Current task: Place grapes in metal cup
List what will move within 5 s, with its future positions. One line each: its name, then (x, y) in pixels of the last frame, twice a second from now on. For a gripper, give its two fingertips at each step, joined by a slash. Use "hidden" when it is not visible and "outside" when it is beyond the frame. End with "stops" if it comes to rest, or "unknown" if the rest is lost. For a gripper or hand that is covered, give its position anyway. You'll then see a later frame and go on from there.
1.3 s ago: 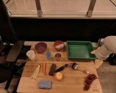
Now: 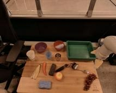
bunch of dark red grapes: (90, 81) (90, 81) (90, 81) (90, 81) (90, 81) (89, 82) (89, 82) (89, 83) (89, 80) (85, 70) (80, 61)
robot's right gripper: (95, 67)/(91, 54) (95, 67)/(91, 54) (97, 72)/(90, 59) (97, 80)/(88, 67) (97, 79)/(88, 66) (95, 82)/(85, 70) (95, 86)/(85, 74) (93, 84)/(90, 79) (94, 79)/(93, 78) (93, 68)/(92, 67) (81, 56)/(81, 55)

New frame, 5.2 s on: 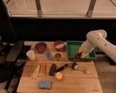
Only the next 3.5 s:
bunch of dark red grapes: (78, 57) (76, 54) (74, 52) (70, 50) (64, 50) (60, 50) (59, 52) (59, 52)
robot's right gripper: (80, 55)/(80, 54) (80, 55)/(80, 55) (79, 52)/(79, 51) (71, 48)/(70, 48) (65, 49)/(65, 48) (62, 48)/(62, 48) (62, 52)/(59, 48) (63, 55)/(58, 47)

